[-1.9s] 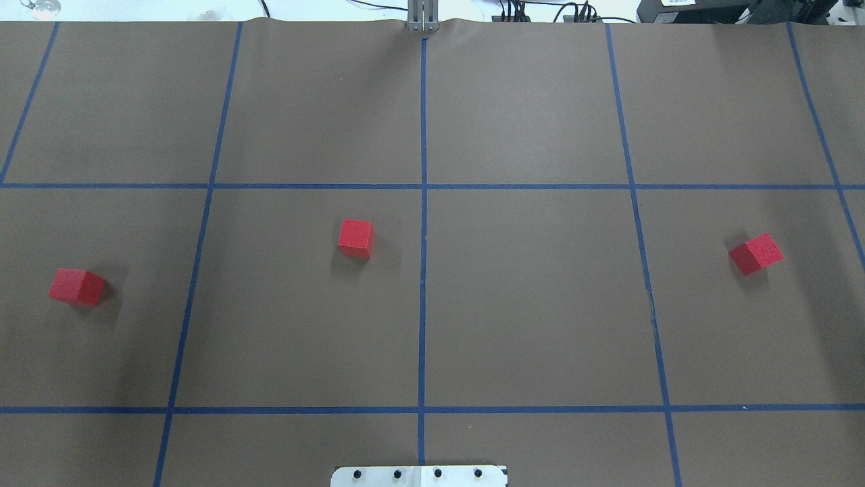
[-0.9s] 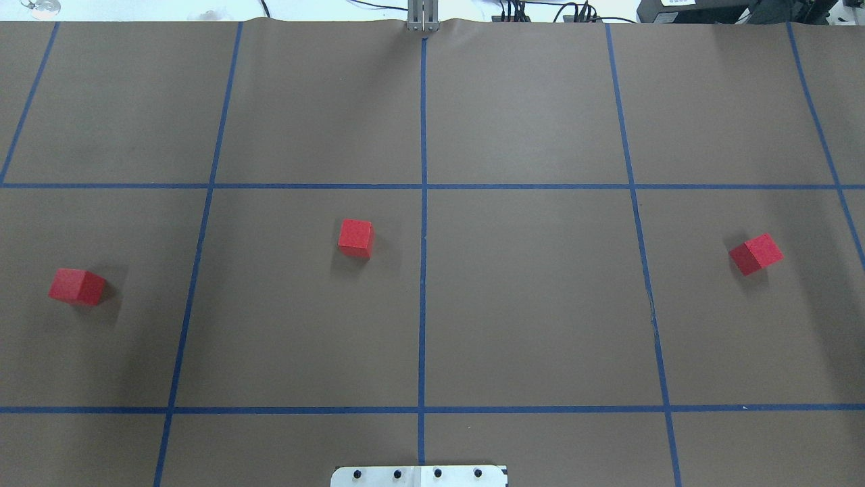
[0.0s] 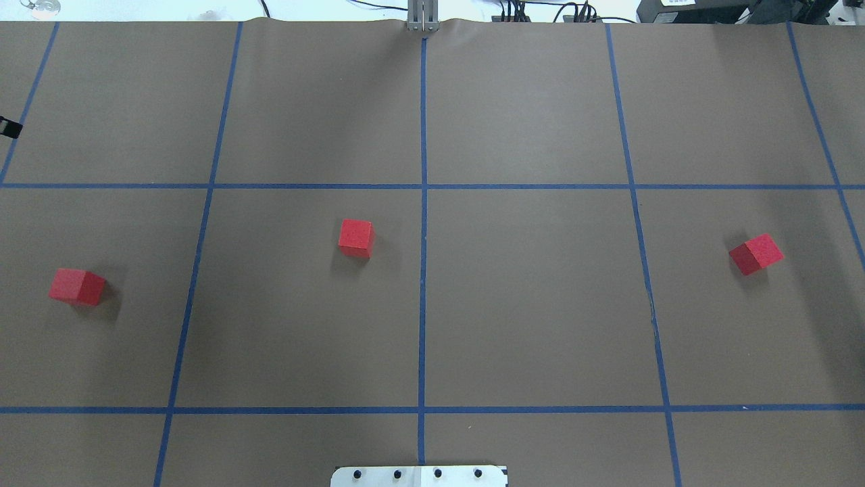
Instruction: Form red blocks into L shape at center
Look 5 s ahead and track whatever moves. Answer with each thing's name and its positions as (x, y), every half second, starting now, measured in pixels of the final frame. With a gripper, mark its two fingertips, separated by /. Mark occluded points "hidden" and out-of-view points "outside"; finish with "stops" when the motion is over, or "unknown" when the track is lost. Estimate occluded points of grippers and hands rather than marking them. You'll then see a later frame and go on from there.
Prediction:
robot's left gripper: outside/(19, 131) (108, 137)/(159, 144) (218, 181)/(275, 183) (293, 221)/(349, 224) (319, 224)/(371, 227) (322, 228)/(372, 231) (333, 229)/(383, 232) (334, 231)/(383, 235) (336, 232)/(384, 236) (344, 234)/(377, 236) (352, 228)/(380, 230)

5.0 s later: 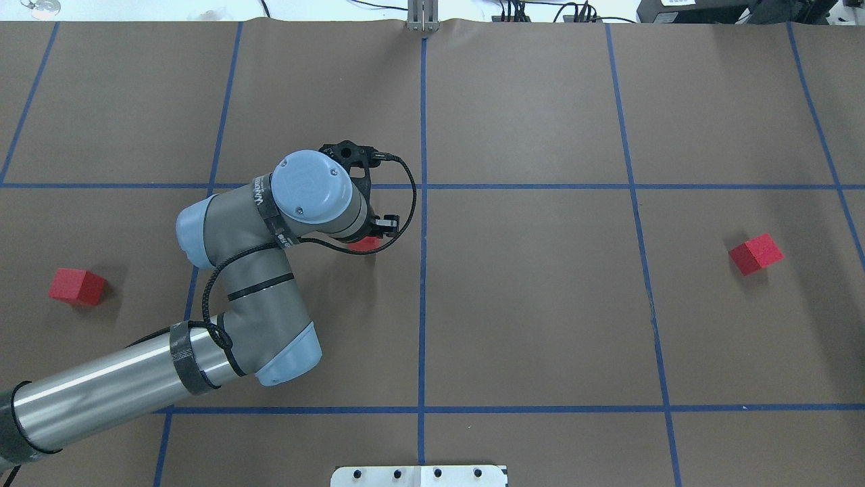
red block: (364, 234) (395, 214) (416, 201) (420, 200) (420, 204) stops
robot's left gripper: (351, 230)/(379, 231) (379, 207)/(408, 207) (404, 196)/(433, 194) (405, 197)/(433, 194) (406, 202)/(434, 200) (406, 204)/(433, 203) (396, 202)/(441, 203) (394, 180)/(444, 181) (343, 166)/(394, 164) (278, 154)/(329, 154) (263, 153)/(314, 154)
robot's right gripper: outside outside outside outside outside outside outside outside outside (791, 203)/(831, 186) (755, 226)/(792, 206)

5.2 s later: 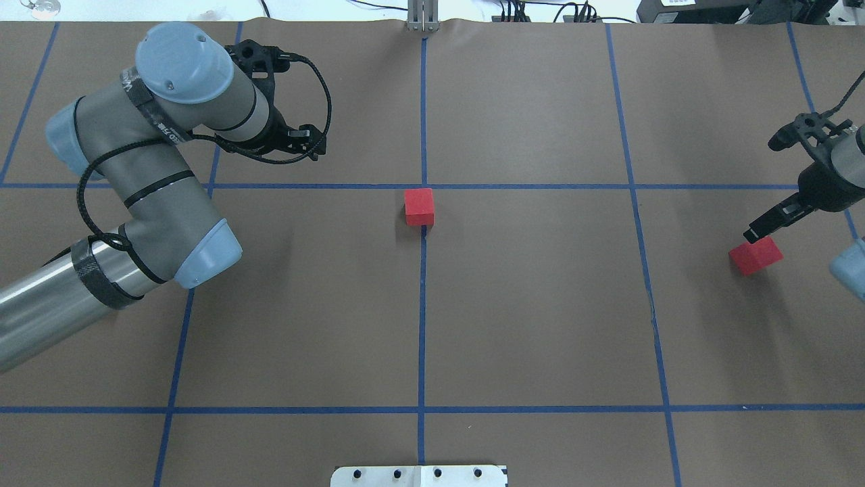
red block: (755, 253) (755, 253) (755, 253) (757, 250) (728, 210) (607, 220) (495, 229) (473, 232) (451, 235) (431, 237) (423, 233)
robot's left gripper: (262, 153)/(314, 155) (263, 152)/(314, 154) (263, 153)/(314, 155) (264, 154)/(315, 156) (263, 155)/(314, 157) (241, 164)/(292, 167) (187, 161)/(239, 165) (159, 157)/(211, 162) stops
robot's right gripper: (749, 237)/(786, 217) (749, 254)/(786, 234) (748, 269)/(784, 250) (758, 271)/(781, 259) (727, 235)/(752, 226) (599, 211)/(626, 209) (468, 252)/(497, 252) (416, 272)/(446, 271) (419, 263)/(448, 261) (421, 255)/(449, 252) (410, 250)/(438, 247)

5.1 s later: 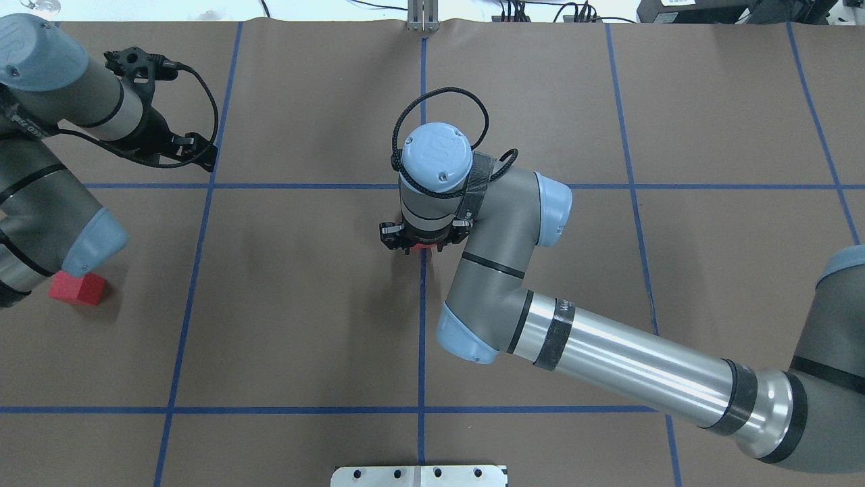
robot's left gripper: (160, 161)/(210, 166) (160, 160)/(210, 165) (160, 159)/(211, 164) (161, 158)/(211, 164) (161, 159)/(212, 164) (161, 159)/(211, 164) (155, 155)/(206, 161) (91, 186)/(142, 197) (15, 243)/(67, 252) (10, 254)/(64, 259) (31, 265)/(83, 269)
robot's right gripper: (410, 250)/(438, 247) (410, 250)/(438, 247) (411, 247)/(439, 244) (412, 247)/(440, 244) (411, 245)/(446, 241) (407, 244)/(448, 239) (415, 212)/(465, 210) (485, 166)/(537, 167) (557, 157)/(608, 153) (578, 162)/(629, 156) (580, 164)/(631, 158)

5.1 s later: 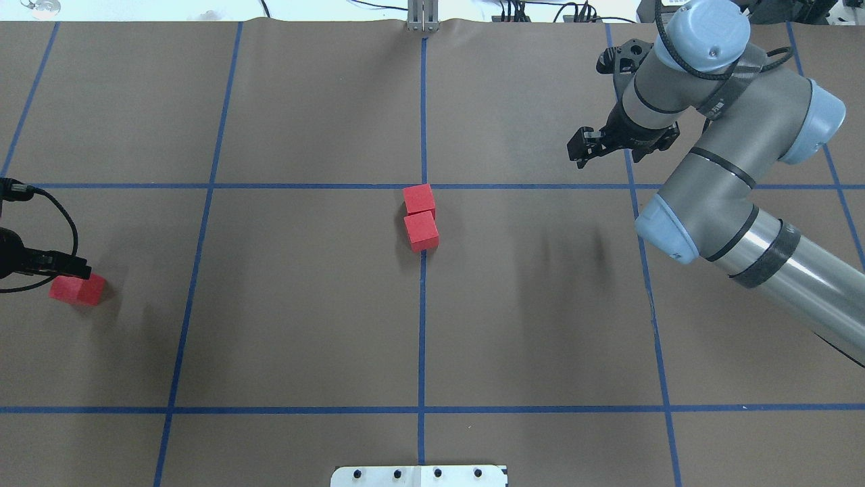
red block: (77, 285) (78, 285) (79, 285) (82, 284) (89, 281) (107, 263) (154, 227) (226, 195) (292, 187) (326, 196) (356, 205)
robot's left gripper: (35, 268)/(86, 272) (42, 277)/(93, 282) (48, 286)/(98, 292) (47, 288)/(97, 294) (68, 286)/(98, 290) (88, 271)/(116, 275) (137, 227)/(167, 228) (212, 201)/(241, 189) (285, 199)/(304, 176) (345, 200)/(354, 174) (356, 219)/(362, 193)
robot's right gripper: (581, 164)/(632, 158) (582, 165)/(633, 160) (583, 166)/(634, 160) (582, 165)/(633, 160) (581, 165)/(632, 160) (581, 166)/(633, 161) (582, 166)/(633, 161) (584, 167)/(635, 161) (592, 166)/(643, 159) (628, 171)/(676, 162) (635, 177)/(682, 168)

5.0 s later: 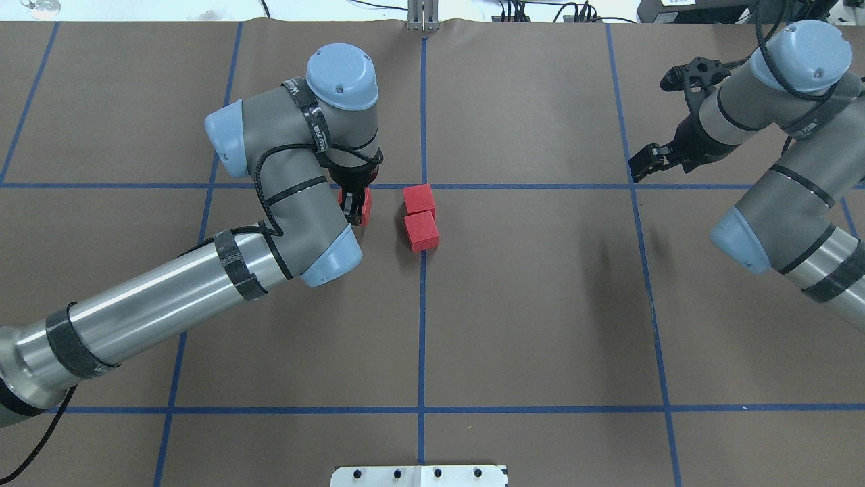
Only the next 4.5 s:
red block: (355, 206) (361, 201) (377, 199) (385, 207) stops
robot's left gripper: (355, 218)/(361, 193) (364, 213)/(367, 187) (380, 210)/(381, 185) (388, 221)/(389, 196) stops

